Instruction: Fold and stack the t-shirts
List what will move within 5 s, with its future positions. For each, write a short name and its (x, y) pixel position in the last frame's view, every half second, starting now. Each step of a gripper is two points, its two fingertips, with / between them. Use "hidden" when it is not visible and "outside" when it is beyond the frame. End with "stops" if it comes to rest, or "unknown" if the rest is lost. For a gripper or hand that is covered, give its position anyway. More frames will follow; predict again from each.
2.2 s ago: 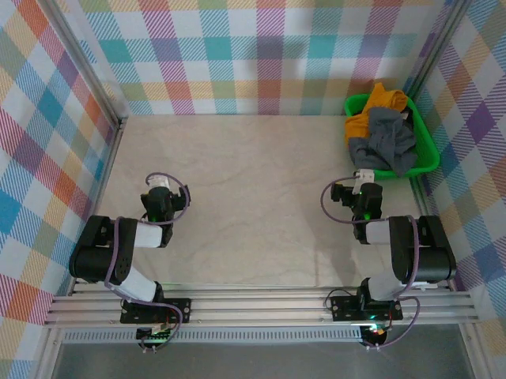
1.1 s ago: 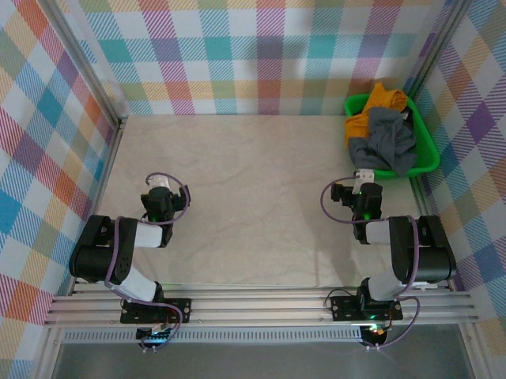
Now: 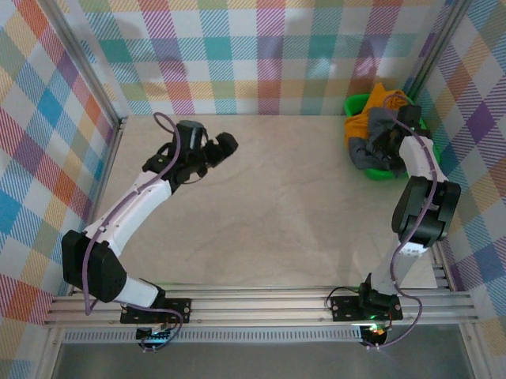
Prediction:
grey t-shirt: (383, 143) (373, 114) (324, 117) (271, 185) (267, 187) (263, 189) (252, 172) (252, 143) (271, 122) (294, 104) (282, 126)
robot's left gripper: (211, 159)/(231, 144) (216, 156)/(229, 146) (196, 155)/(215, 141) (179, 178)/(202, 164) (209, 199)/(226, 186) (223, 186)/(224, 185) (201, 158)/(201, 158) (180, 111)/(180, 110) (178, 81)/(178, 81) (208, 47)/(208, 47) (196, 59)/(195, 41)
robot's right gripper: (381, 145)/(395, 159) (380, 103)/(381, 103) (323, 53)/(324, 53) (276, 160)/(294, 165) (302, 189)/(316, 199) (304, 212)/(308, 215) (316, 167)/(316, 167) (334, 119)/(334, 119) (343, 95)/(343, 95) (368, 71)/(368, 71) (248, 126)/(248, 126)

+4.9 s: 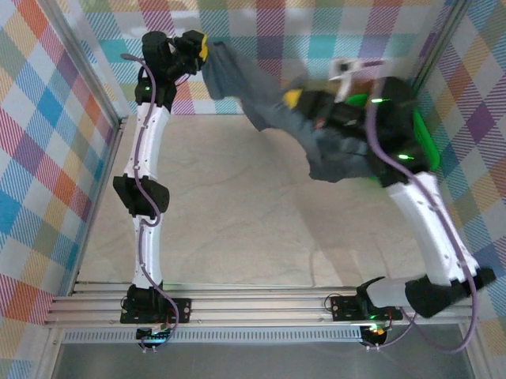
grey t-shirt: (291, 116) (248, 168) (240, 178) (238, 178) (224, 178) (218, 175) (218, 175) (216, 173) (215, 172) (217, 175) (219, 179)
robot's left gripper: (204, 43)/(203, 35) (166, 124)/(177, 102) (226, 217)/(241, 200) (235, 224)/(236, 223) (186, 206)/(186, 206) (165, 211)/(179, 203) (188, 254)/(197, 246) (158, 225)/(158, 225) (156, 227)/(156, 226) (156, 222)/(157, 221) (156, 220)/(157, 220)
robot's right gripper: (288, 95)/(288, 95) (215, 169)/(224, 172) (283, 145)/(295, 152) (292, 163)/(294, 165) (291, 205)/(291, 205) (300, 176)/(309, 183) (310, 166)/(321, 175) (310, 177)/(318, 183) (301, 176)/(305, 178) (307, 176)/(307, 176) (306, 188)/(306, 188)

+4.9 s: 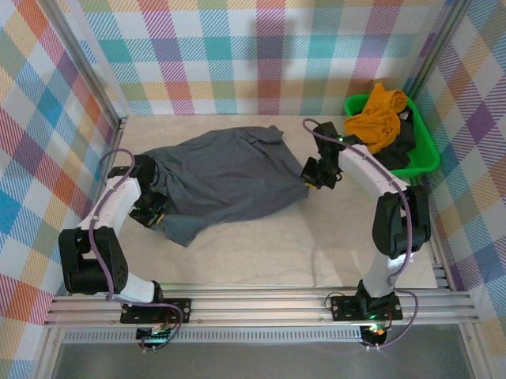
grey t-shirt: (219, 179) (221, 180) (221, 180) (222, 179) (224, 168) (226, 156) (228, 144) (232, 63) (240, 123) (232, 154) (228, 167)
robot's left gripper: (157, 221)/(157, 220) (154, 215)/(154, 215) (155, 215)/(155, 215) (160, 209)/(160, 209) (140, 87)/(140, 87) (40, 23)/(40, 22) (122, 36)/(122, 35) (93, 10)/(92, 9) (171, 162)/(171, 155) (176, 209)/(182, 193) (185, 218)/(190, 210)
robot's right gripper: (309, 184)/(309, 184) (292, 188)/(303, 193) (311, 206)/(322, 214) (312, 198)/(313, 198) (324, 83)/(324, 84) (383, 20)/(383, 20) (337, 23)/(337, 24) (364, 7)/(364, 7) (358, 116)/(359, 117) (324, 179)/(332, 184) (297, 179)/(303, 182)

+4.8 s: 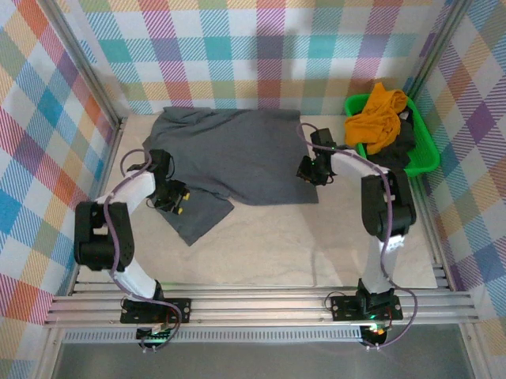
grey t-shirt: (225, 163) (232, 174) (236, 185) (238, 191) (238, 191) (238, 191) (239, 192) (240, 187) (241, 180) (242, 176) (242, 174)
robot's left gripper: (181, 209)/(186, 200) (194, 239)/(200, 231) (180, 257)/(190, 245) (176, 285)/(190, 273) (189, 272)/(189, 271) (177, 277)/(177, 277) (177, 277)/(177, 276) (173, 274)/(174, 274) (185, 201)/(185, 201) (176, 176)/(177, 176) (173, 169)/(173, 169)
robot's right gripper: (301, 176)/(306, 178) (309, 196)/(315, 198) (323, 212)/(333, 217) (322, 212)/(335, 218) (325, 230)/(337, 238) (335, 239)/(344, 248) (339, 241)/(339, 242) (342, 242)/(342, 242) (337, 209)/(338, 209) (333, 190)/(333, 190) (333, 184)/(333, 184)

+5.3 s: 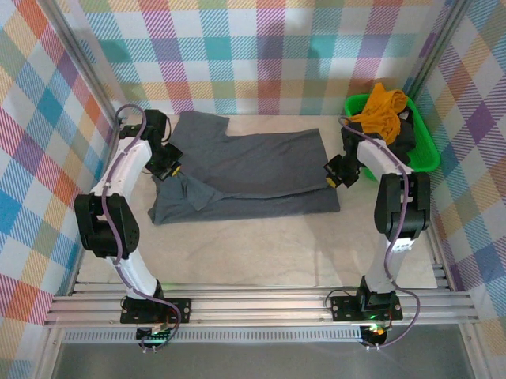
grey t-shirt: (242, 174) (242, 174) (242, 174) (242, 174) (241, 183) (240, 190) stops
robot's left gripper: (174, 171)/(174, 170) (176, 168)/(176, 168) (167, 171)/(179, 160) (169, 208)/(175, 201) (167, 219)/(170, 214) (160, 237)/(168, 226) (190, 234)/(198, 219) (194, 233)/(199, 223) (195, 225)/(195, 224) (205, 193)/(206, 193) (219, 190)/(220, 190)
robot's right gripper: (332, 183)/(332, 183) (330, 181)/(330, 182) (327, 171)/(335, 179) (320, 192)/(324, 195) (323, 206)/(326, 207) (330, 224)/(336, 227) (292, 190)/(302, 194) (285, 191)/(293, 196) (282, 191)/(290, 195) stops

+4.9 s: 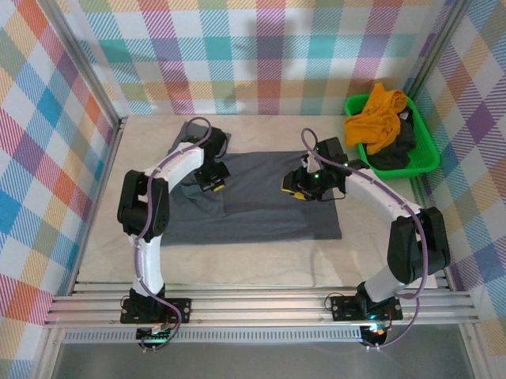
grey t-shirt: (240, 193) (240, 193) (240, 193) (240, 193) (237, 205) (235, 216) stops
robot's left gripper: (219, 188)/(219, 188) (219, 192)/(219, 192) (194, 194)/(202, 189) (184, 222)/(186, 220) (174, 243)/(176, 241) (165, 225)/(174, 219) (168, 149)/(176, 141) (165, 145)/(174, 135) (175, 143)/(185, 134) (179, 145)/(181, 143) (188, 150)/(188, 150)
robot's right gripper: (282, 188)/(290, 193) (282, 188)/(290, 193) (301, 208)/(309, 213) (303, 226)/(312, 230) (302, 249)/(312, 253) (299, 234)/(312, 239) (297, 152)/(306, 160) (297, 153)/(305, 161) (297, 156)/(305, 165) (303, 155)/(313, 162) (315, 165)/(323, 168)

